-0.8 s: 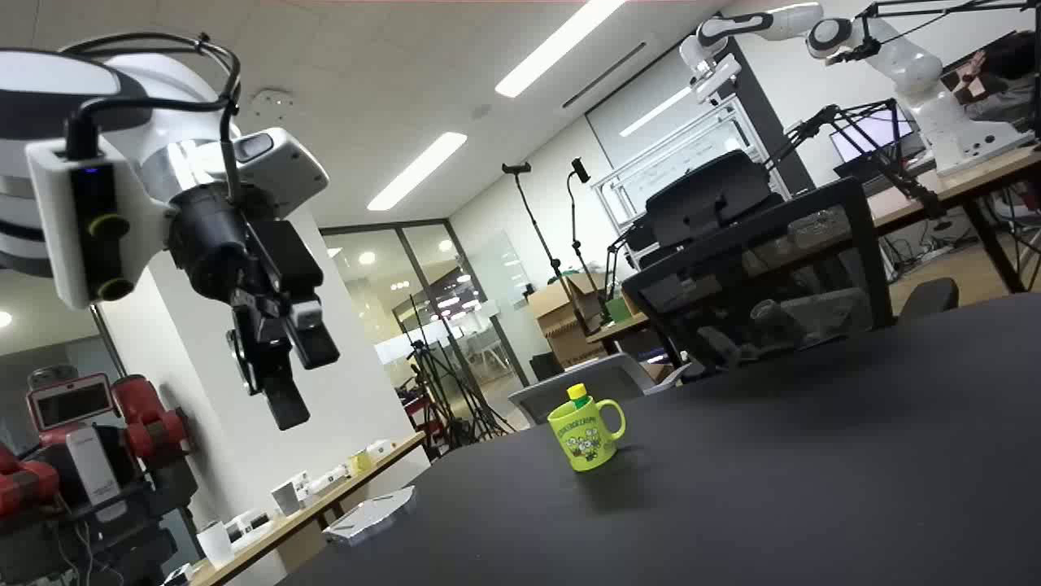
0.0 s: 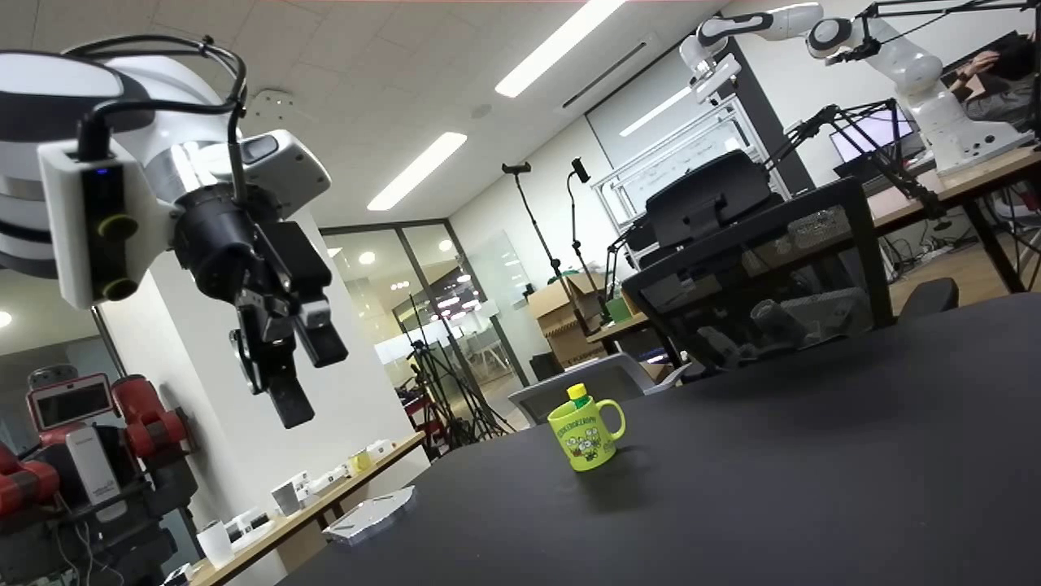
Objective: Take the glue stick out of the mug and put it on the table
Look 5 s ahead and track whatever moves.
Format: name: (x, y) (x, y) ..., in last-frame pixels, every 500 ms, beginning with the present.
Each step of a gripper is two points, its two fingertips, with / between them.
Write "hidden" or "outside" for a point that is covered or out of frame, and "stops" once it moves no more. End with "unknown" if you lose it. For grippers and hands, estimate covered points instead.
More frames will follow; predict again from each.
gripper: (332, 361)/(303, 418) (457, 352)/(409, 399) (552, 355)/(503, 387) (578, 351)/(534, 373) (586, 348)/(543, 367) (587, 348)/(545, 367) (585, 353)/(543, 369) (589, 360)/(550, 373) (592, 378)/(558, 388) (589, 394)/(575, 398) (578, 388)/(564, 392)

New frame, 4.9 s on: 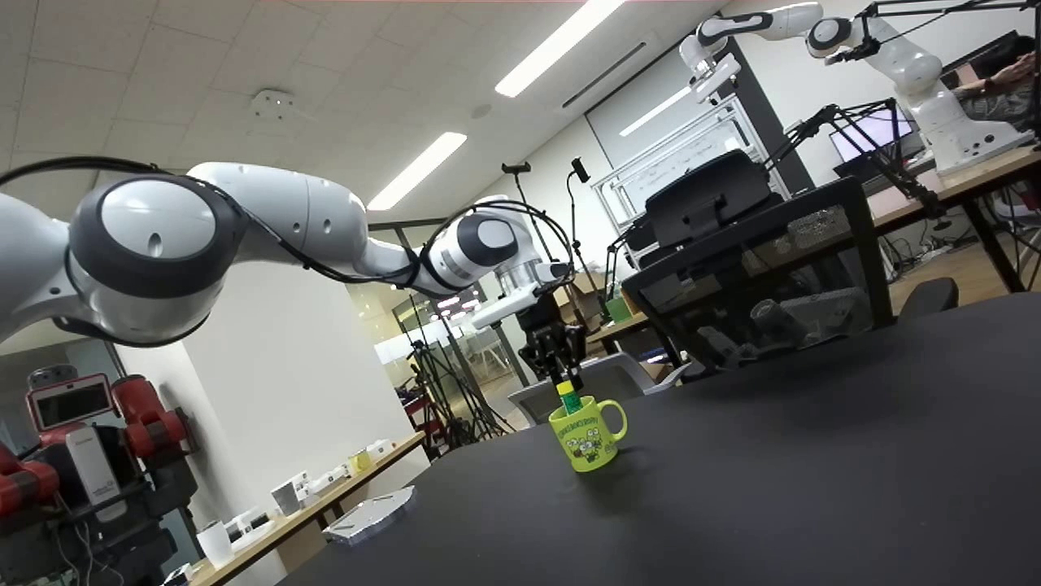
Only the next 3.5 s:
green and yellow glue stick: (579, 415) (577, 380) (574, 345) (607, 359) (652, 415) (654, 427) (656, 440) (657, 449)
gripper: (580, 391)/(565, 395) (574, 352)/(560, 357) (574, 320)/(559, 327) (609, 318)/(590, 327) (653, 378)/(630, 385) (656, 417)/(634, 423) (661, 404)/(620, 416) (667, 347)/(608, 372)

